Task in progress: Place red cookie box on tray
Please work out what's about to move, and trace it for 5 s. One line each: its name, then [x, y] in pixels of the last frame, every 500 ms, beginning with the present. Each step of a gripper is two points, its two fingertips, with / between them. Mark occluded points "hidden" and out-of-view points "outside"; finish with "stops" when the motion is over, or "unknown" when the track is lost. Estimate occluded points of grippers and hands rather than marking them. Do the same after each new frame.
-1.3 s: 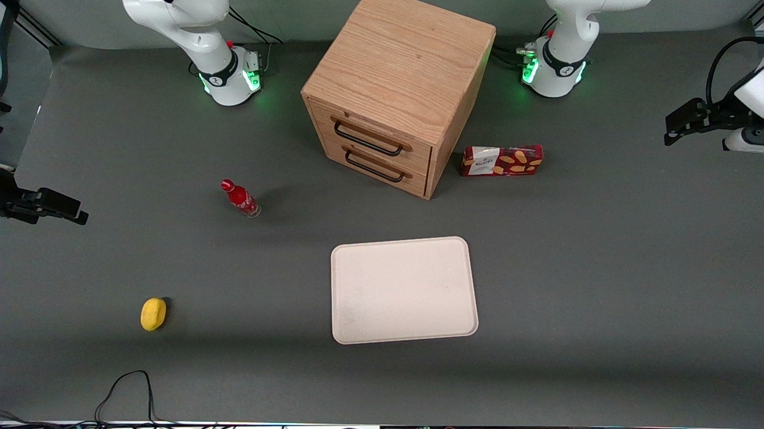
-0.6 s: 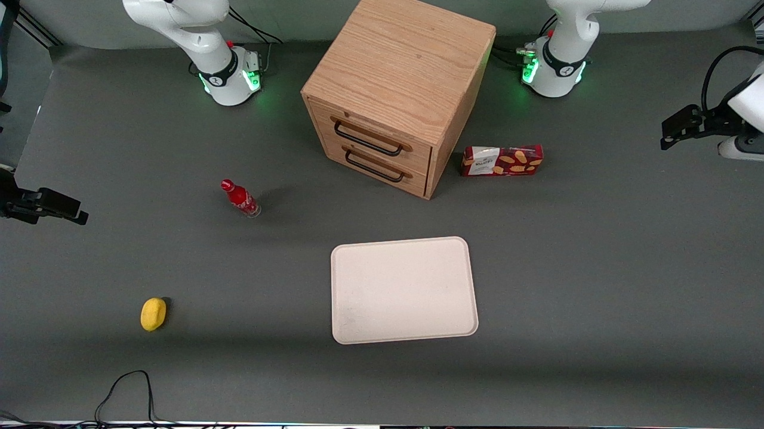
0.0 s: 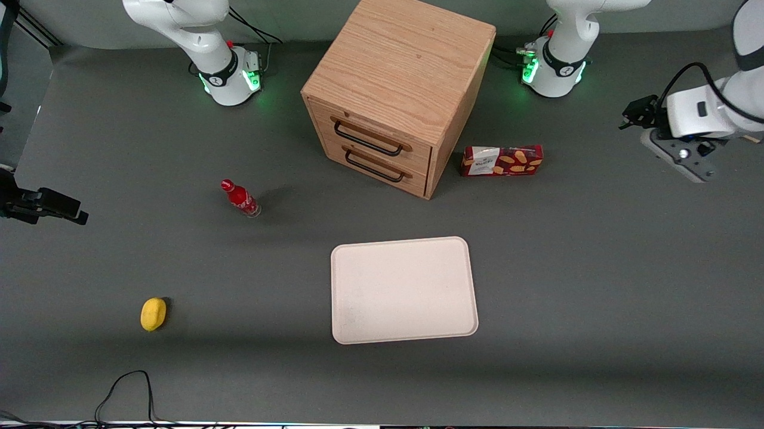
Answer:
red cookie box: [503, 161] [503, 161] [503, 161] [503, 161] [503, 161] [503, 161] [506, 164] [508, 167] [516, 172] [531, 178] [525, 186]
gripper: [623, 126]/[658, 152] [573, 128]/[590, 163] [534, 132]/[541, 165] [513, 135]/[516, 165] [507, 138]/[511, 166] [501, 142]/[507, 169] [498, 152]/[500, 166] [499, 159]/[499, 160] [516, 173]/[516, 174] [537, 166]/[538, 167] [529, 182]/[530, 182]

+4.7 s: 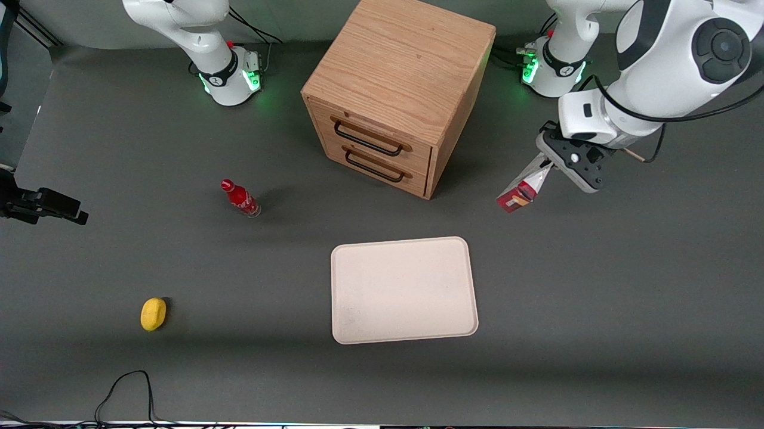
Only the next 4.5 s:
red cookie box: [536, 178] [517, 192] [492, 229] [468, 266] [454, 286] [449, 284] stops
gripper: [543, 166]/[544, 167] [515, 195]/[517, 196] [472, 238]/[474, 238] [458, 281]/[459, 281] [452, 290]/[453, 290] [447, 288]/[448, 288] [440, 289]/[460, 288] [483, 273]/[524, 270] [565, 193]/[612, 192] [598, 133]/[647, 134]

